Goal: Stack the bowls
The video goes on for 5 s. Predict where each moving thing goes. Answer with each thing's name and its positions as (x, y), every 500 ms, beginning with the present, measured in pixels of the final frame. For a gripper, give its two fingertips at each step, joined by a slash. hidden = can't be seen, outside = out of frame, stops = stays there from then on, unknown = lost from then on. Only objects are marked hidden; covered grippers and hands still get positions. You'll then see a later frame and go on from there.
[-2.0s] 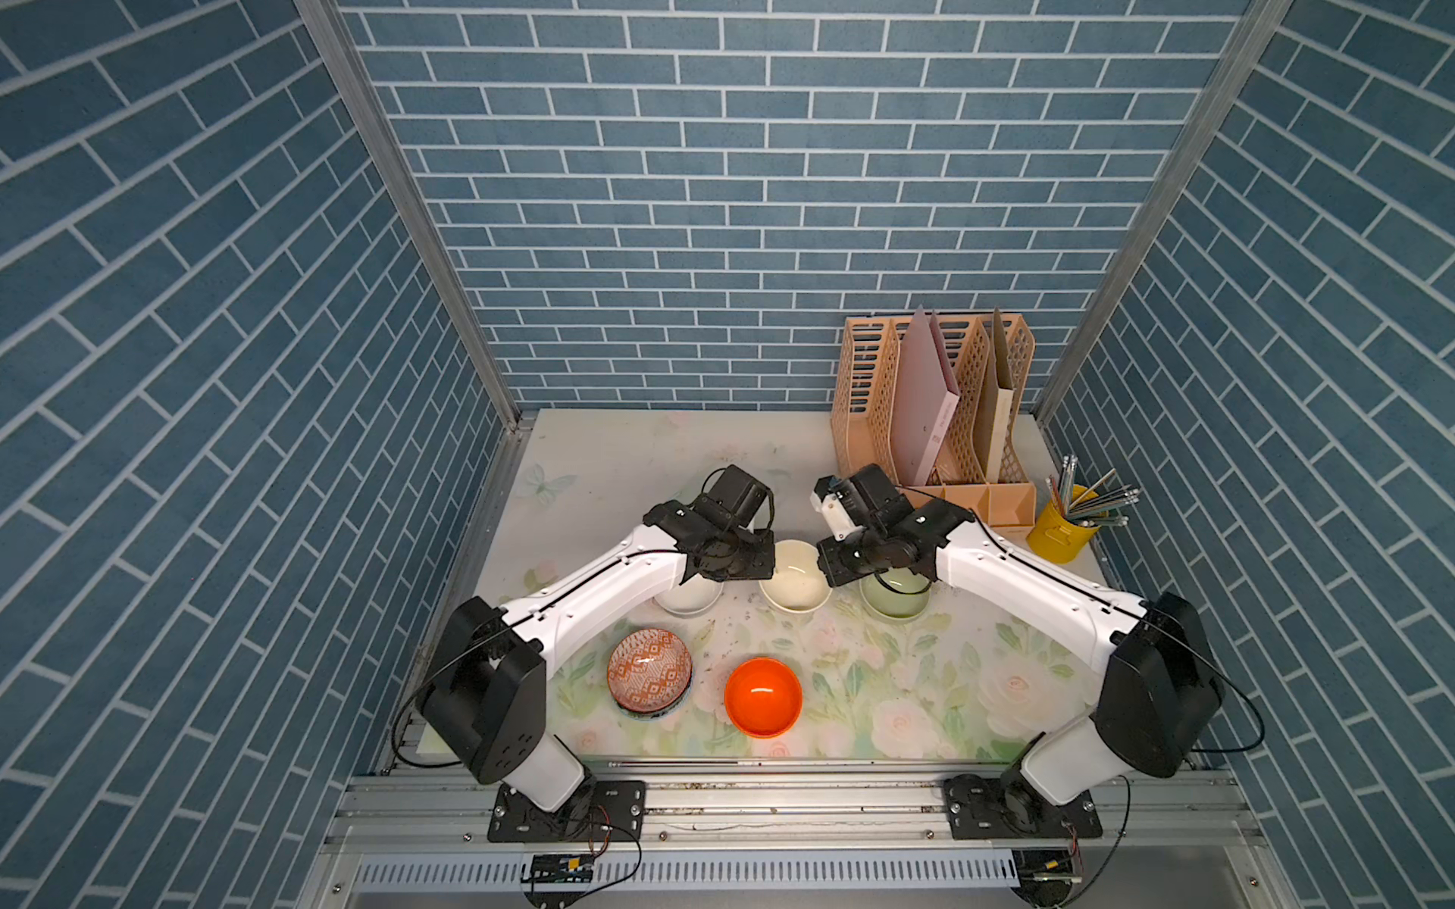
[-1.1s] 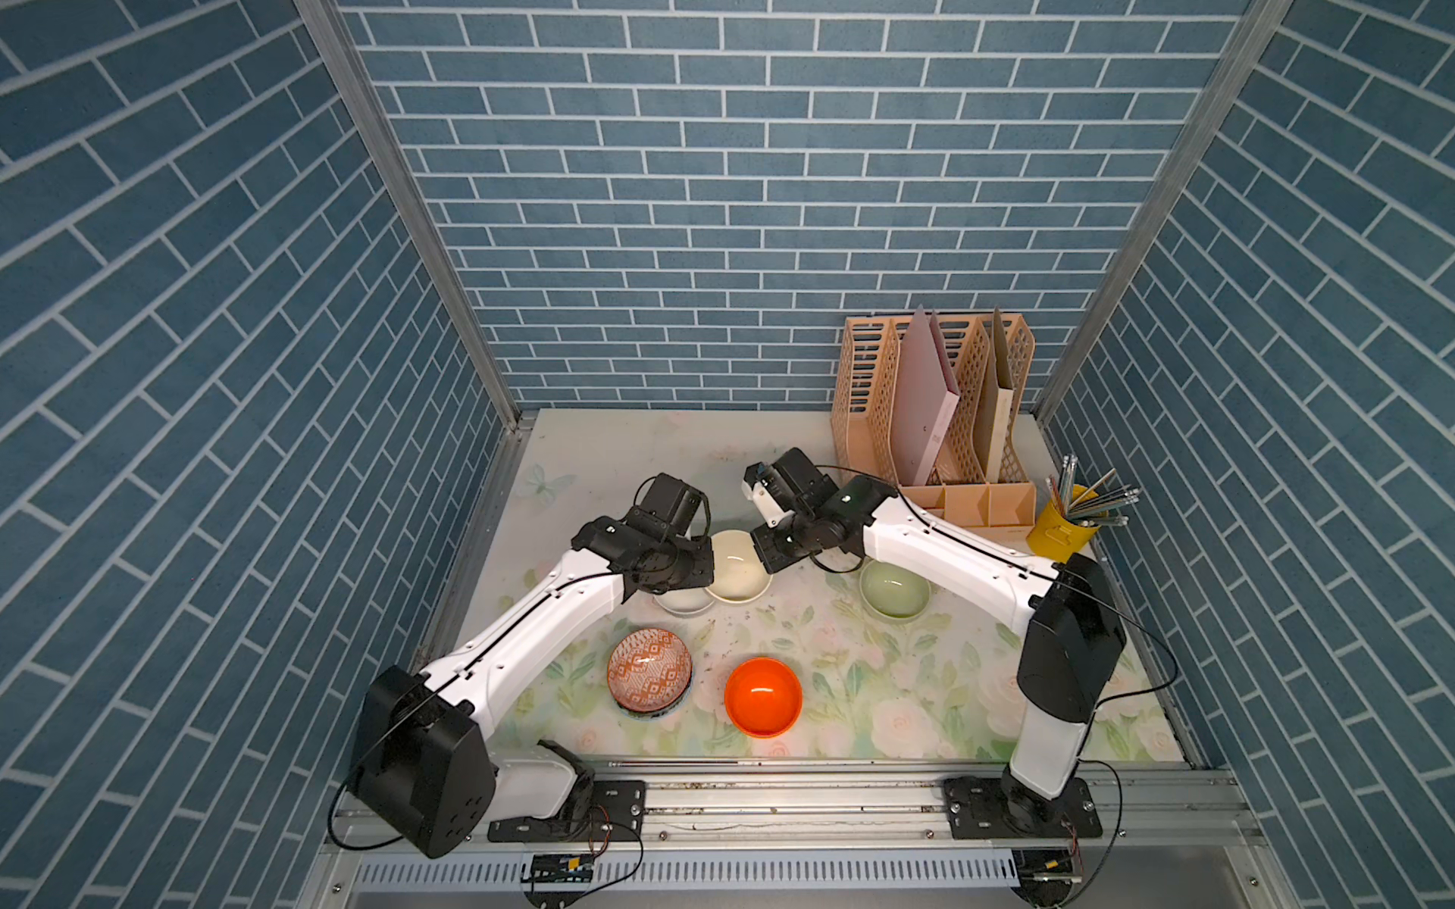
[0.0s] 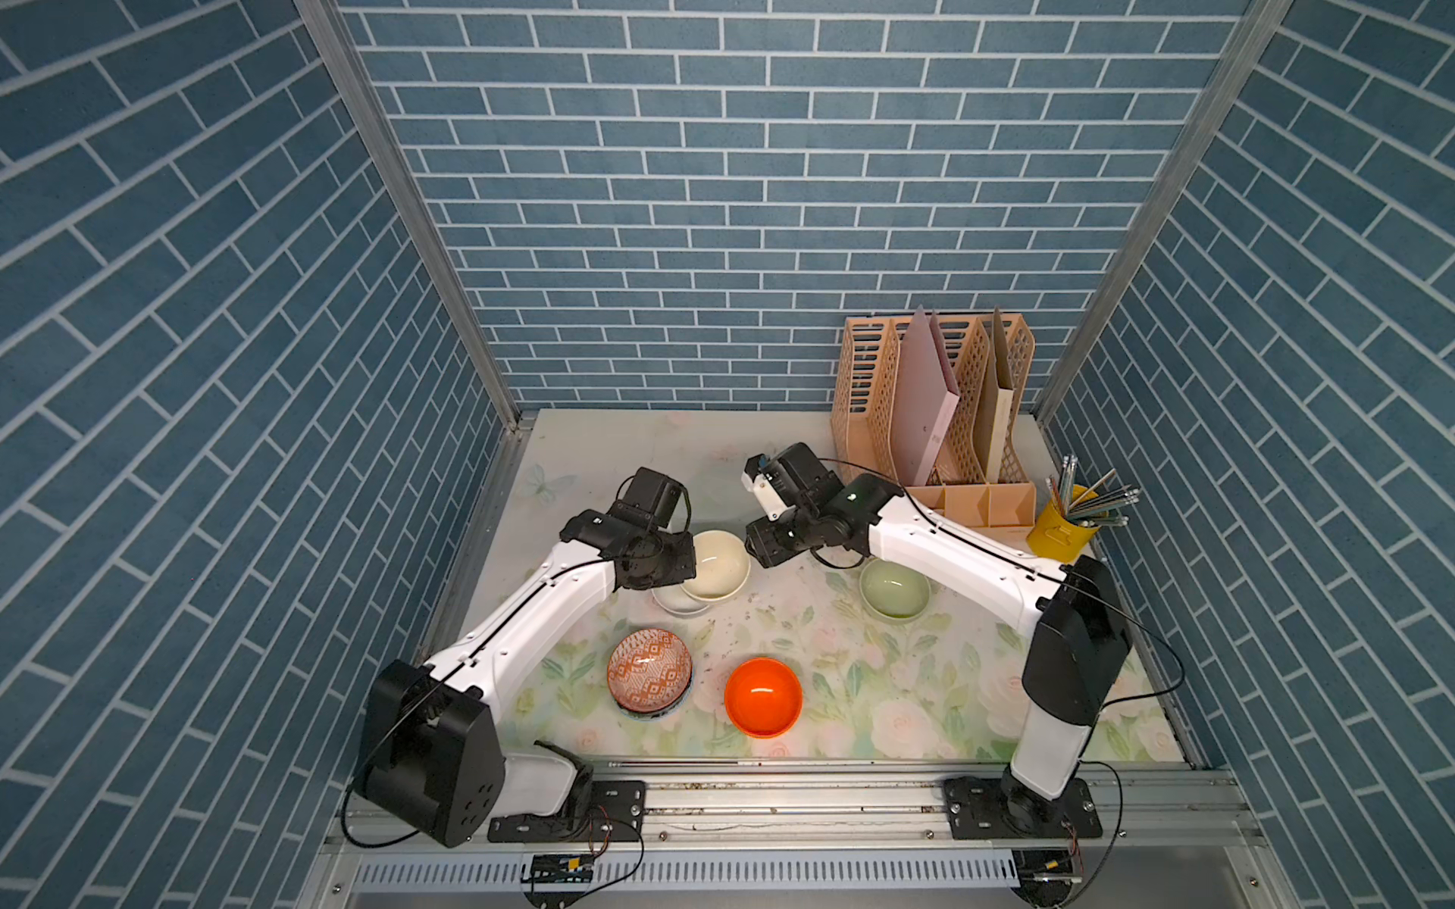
robot's right gripper: (749, 546)/(774, 534) (809, 530)/(834, 522) (831, 539)/(856, 532) stops

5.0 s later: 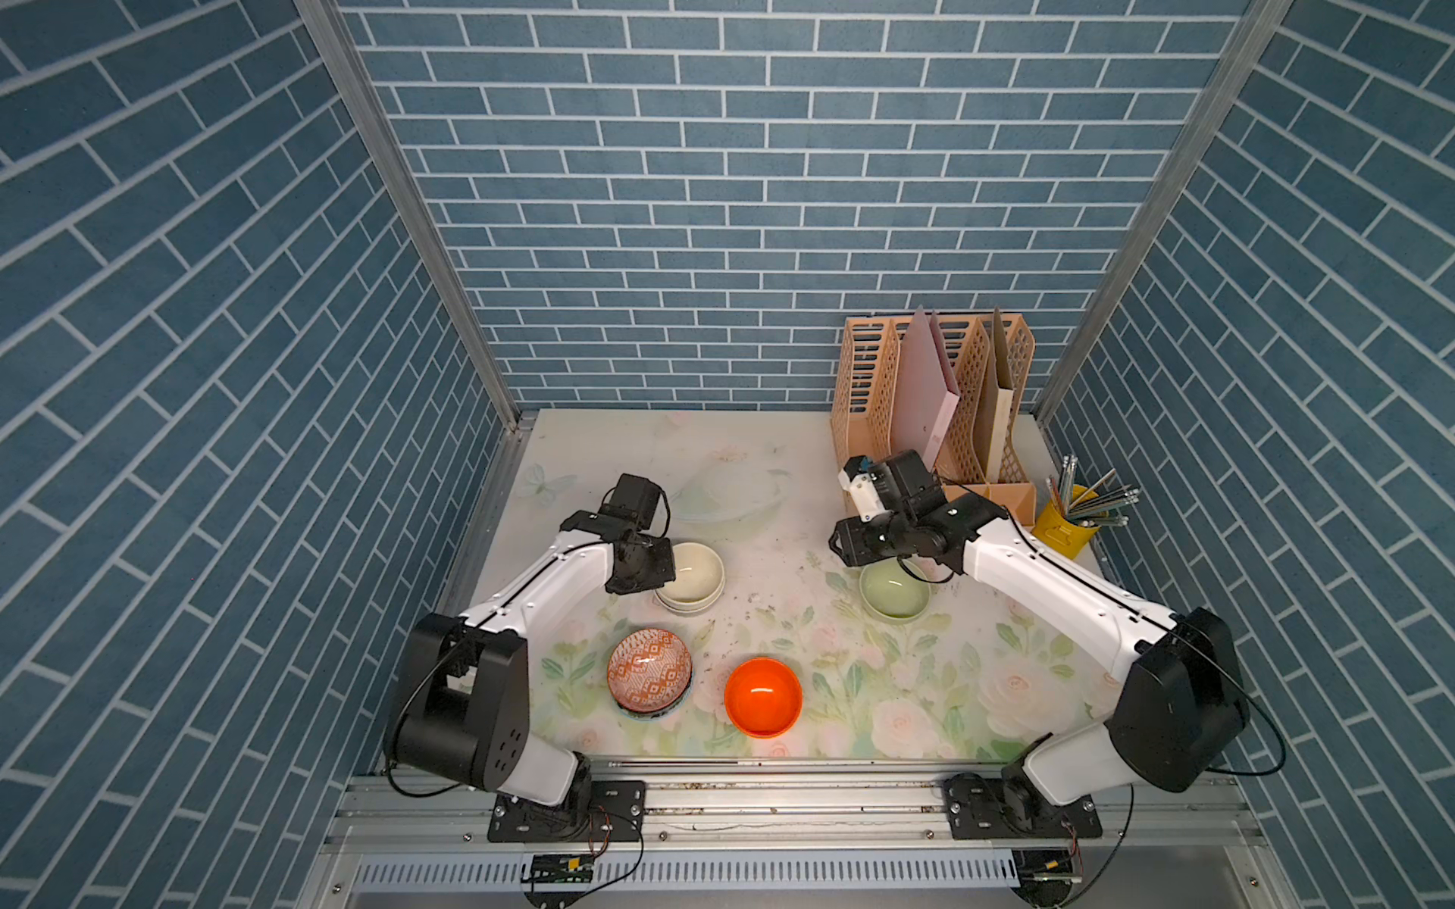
robot's left gripper: (654, 578)/(661, 577) (653, 577)/(661, 575) (653, 578)/(660, 577) (651, 575)/(660, 573) (653, 576)/(657, 575) (653, 577)/(657, 576) (653, 578)/(657, 577) (636, 567)/(667, 561) (633, 540)/(665, 533) (635, 554)/(667, 547) (633, 555)/(666, 548)
robot's right gripper: (832, 544)/(856, 537) (832, 545)/(856, 538) (832, 546)/(856, 539) (832, 546)/(856, 539) (831, 547)/(855, 540) (830, 546)/(854, 540) (830, 548)/(854, 542) (832, 548)/(860, 541) (915, 574)/(942, 574) (922, 584)/(941, 585) (923, 583)/(935, 583)

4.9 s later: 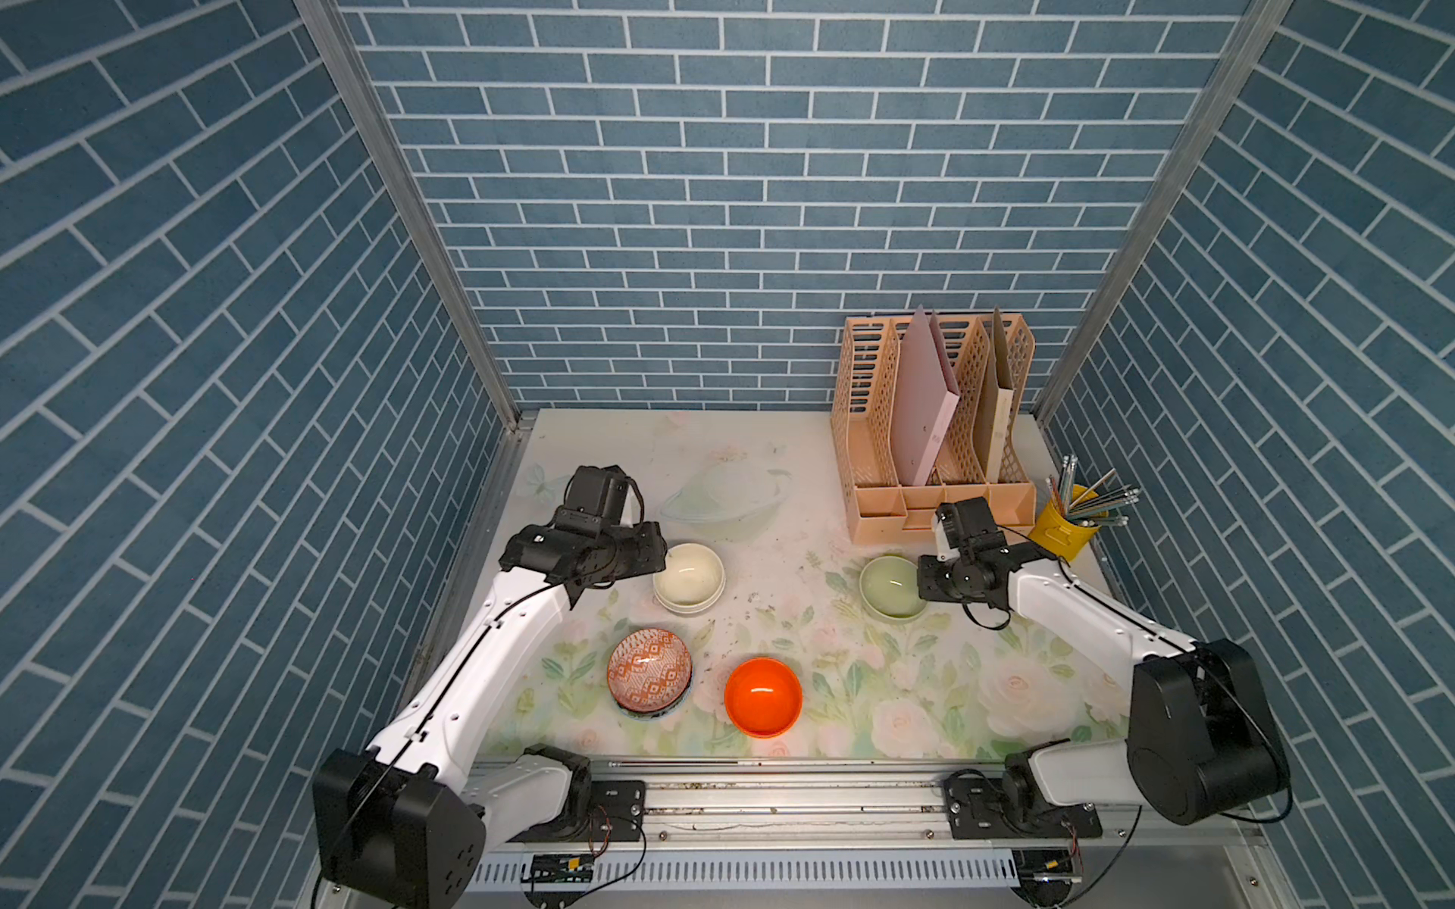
green bowl: (894, 586) (892, 585) (891, 584) (888, 580) (865, 562) (822, 543) (775, 543) (738, 549) (721, 556) (717, 563) (710, 560)
robot's left gripper: (633, 555)/(666, 548) (634, 555)/(666, 549) (634, 555)/(666, 549) (645, 558)/(677, 551) (644, 554)/(676, 547) (645, 548)/(677, 541) (649, 542)/(681, 534) (656, 542)/(686, 535) (664, 547)/(688, 541) (667, 555)/(686, 551) (665, 564)/(681, 561)
robot's right gripper: (923, 583)/(936, 584) (922, 585)/(928, 586) (922, 586)/(926, 586) (922, 586)/(926, 586) (900, 562)/(904, 562) (854, 535)/(858, 535) (806, 532)/(810, 531) (762, 535)/(766, 534) (745, 541)/(748, 539) stops

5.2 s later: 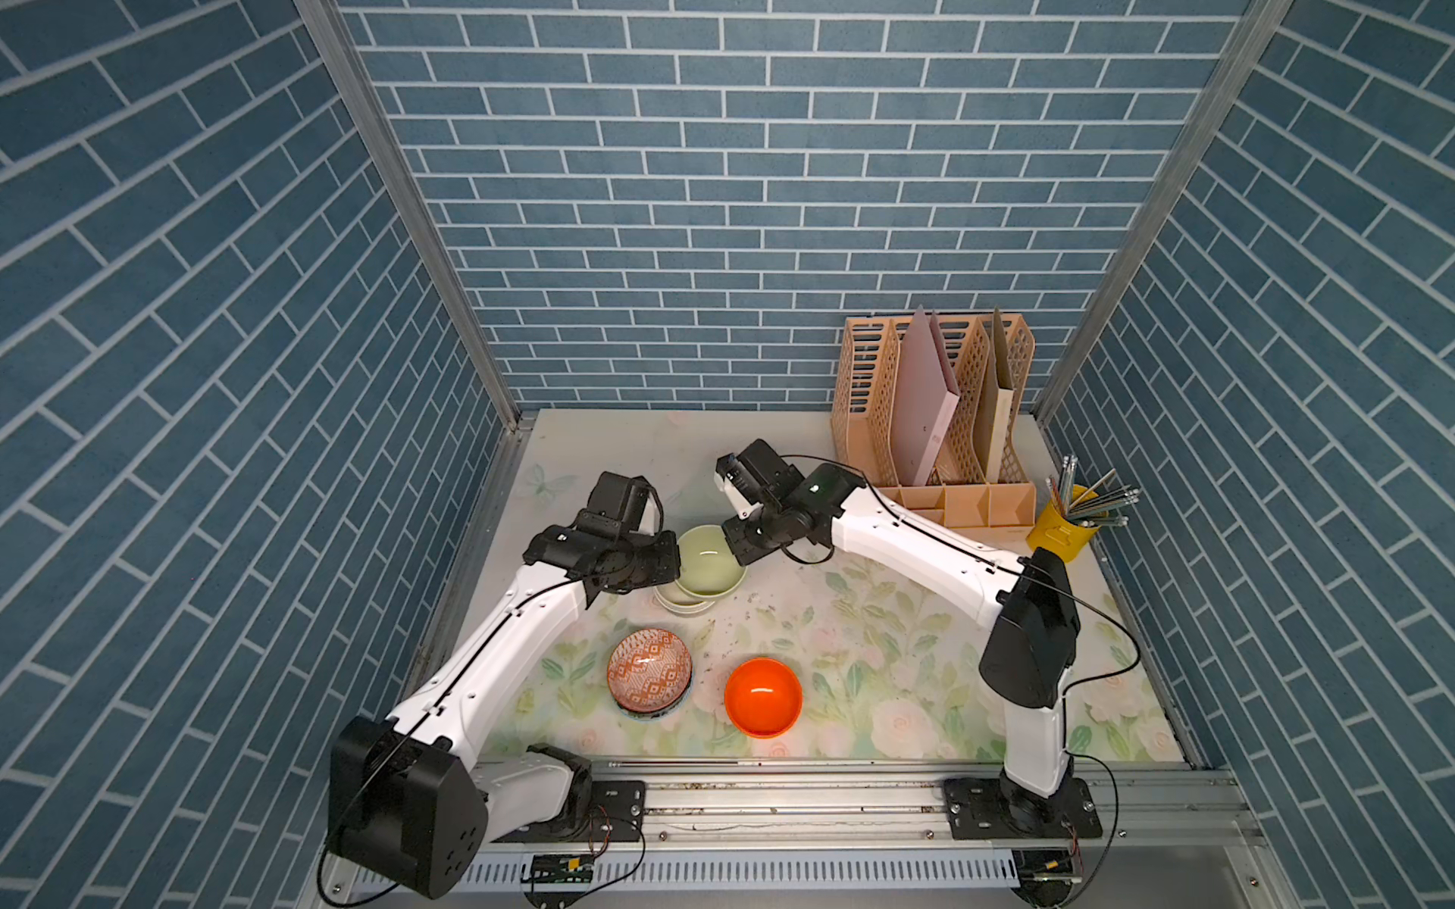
robot's left gripper: (667, 564)/(679, 562) (668, 565)/(674, 564) (653, 560)/(658, 559) (650, 558)/(655, 556) (651, 565)/(656, 564) (651, 568)/(656, 567) (649, 571)/(654, 570) (650, 571)/(654, 570) (649, 570)/(654, 569) (643, 569)/(661, 565) (636, 549)/(657, 545)
robot's right gripper: (736, 541)/(740, 540) (732, 541)/(735, 539) (730, 526)/(755, 515) (779, 518)/(804, 510) (791, 529)/(813, 523) (790, 527)/(812, 520) (791, 530)/(812, 524) (790, 535)/(812, 528) (790, 539)/(812, 532) (790, 541)/(812, 534) (802, 565)/(821, 557)

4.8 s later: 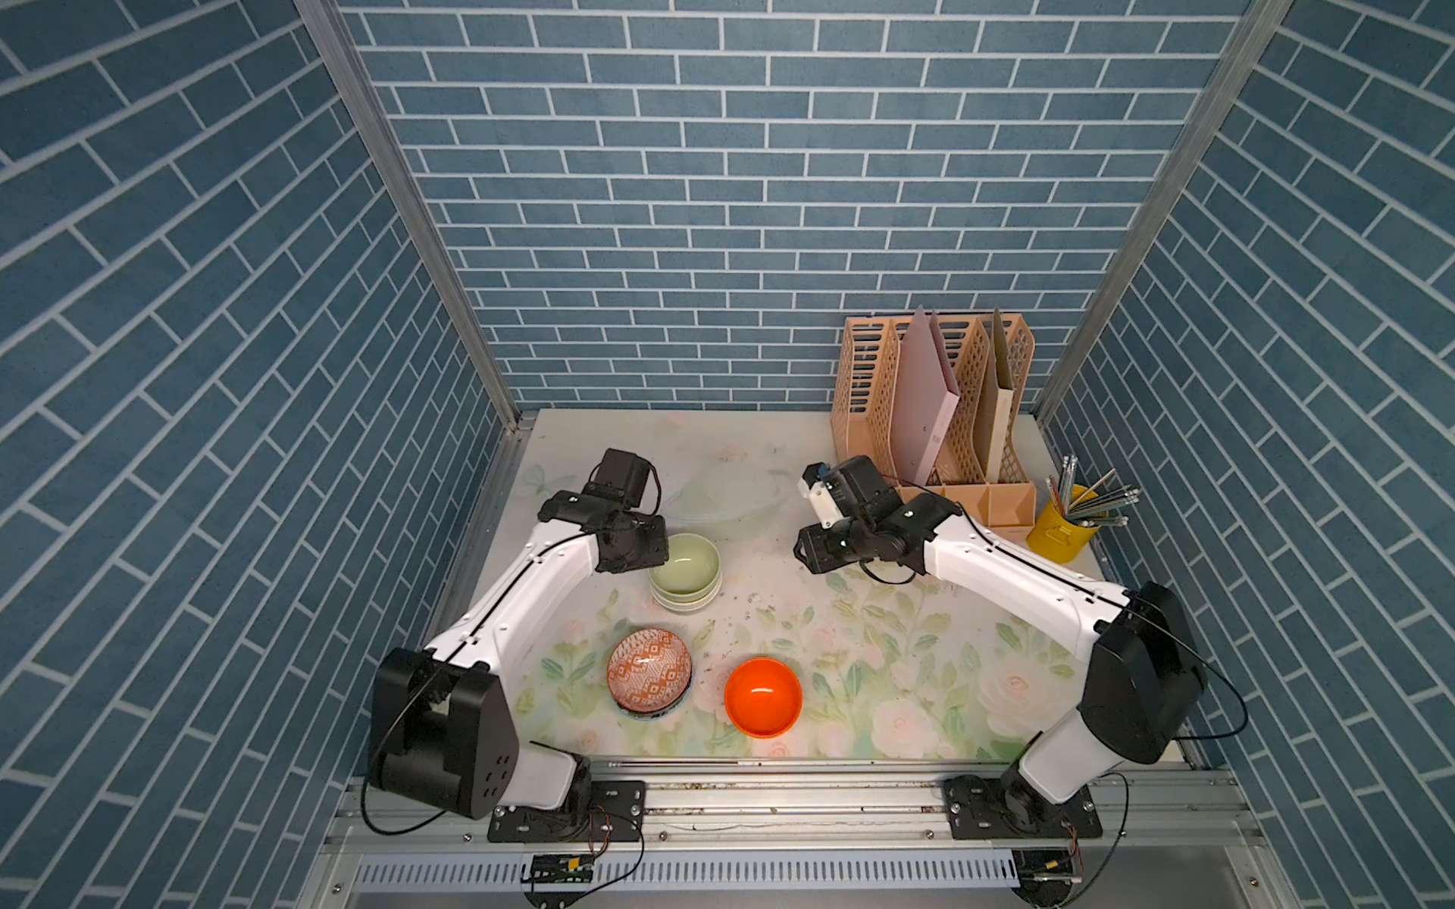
orange bowl: (764, 695) (764, 695) (764, 695) (768, 695) (755, 655) (739, 605) (720, 580) (700, 555) (693, 554) stops
robot's right gripper: (796, 552)/(818, 544) (791, 620)/(809, 608) (784, 664)/(799, 651) (785, 678)/(792, 671) (779, 659)/(782, 656) (759, 588)/(763, 585) (722, 539)/(725, 537) (722, 539)/(725, 538) (713, 539)/(721, 535) (726, 529)/(754, 515) (759, 536)/(787, 523)

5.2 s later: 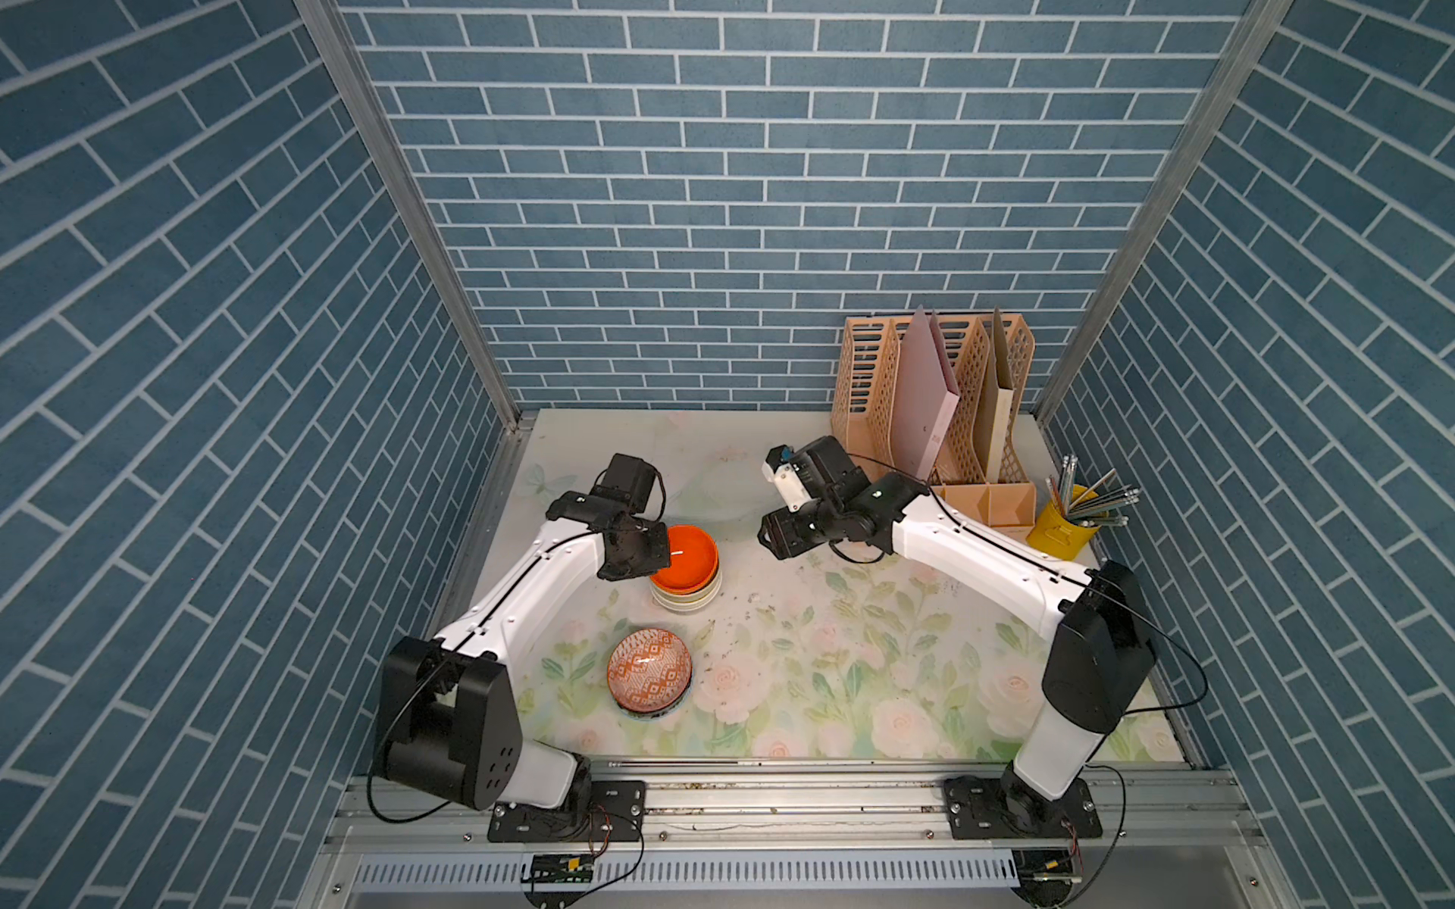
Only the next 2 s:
robot's left gripper: (648, 564)/(653, 563) (631, 561)/(665, 555) (549, 554)/(603, 532) (544, 566)/(603, 553) (552, 534)/(610, 525)
robot's right gripper: (761, 538)/(789, 525) (764, 535)/(793, 522) (900, 519)/(960, 516) (973, 548)/(1032, 558) (971, 536)/(1030, 544)

